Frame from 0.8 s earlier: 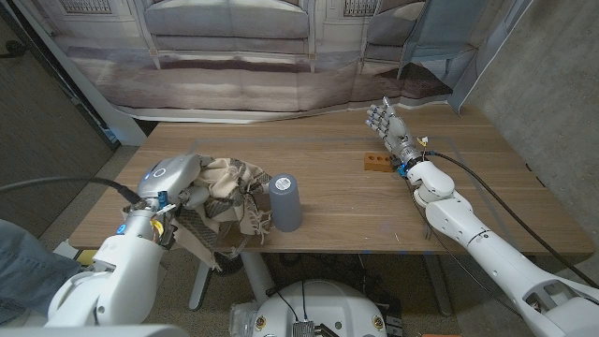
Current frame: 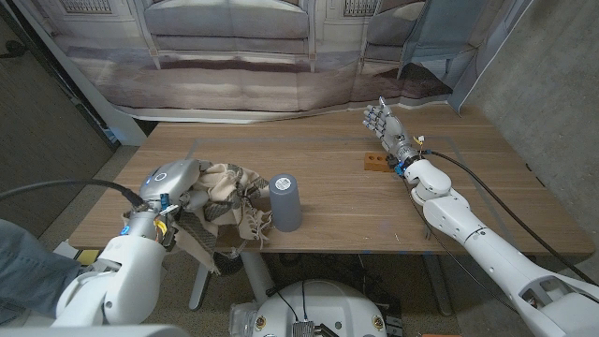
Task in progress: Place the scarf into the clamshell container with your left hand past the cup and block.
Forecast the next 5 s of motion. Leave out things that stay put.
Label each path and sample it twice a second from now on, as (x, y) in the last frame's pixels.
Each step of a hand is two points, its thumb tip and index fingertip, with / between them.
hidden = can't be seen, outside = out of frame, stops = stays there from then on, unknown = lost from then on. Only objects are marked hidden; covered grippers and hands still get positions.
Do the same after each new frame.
beige plaid scarf: (218, 209) (216, 213) (216, 216) (219, 218) (221, 219) (222, 219) (224, 220) (226, 221) stops
left robot hand: (210, 195)/(213, 169) (205, 201)/(209, 176) (204, 206)/(207, 181) (207, 210)/(209, 184) (209, 214)/(211, 188) (214, 215)/(214, 189) (219, 215)/(218, 190) (225, 215)/(222, 191) (229, 211)/(224, 189) (233, 206)/(225, 186) (238, 201)/(226, 183)

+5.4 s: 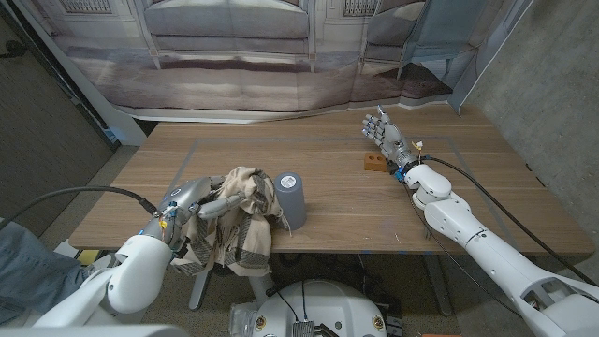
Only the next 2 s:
left robot hand: (243, 196)/(229, 182) (240, 194)/(233, 175) (243, 186)/(232, 169) (247, 179)/(230, 162) (250, 173)/(229, 157)

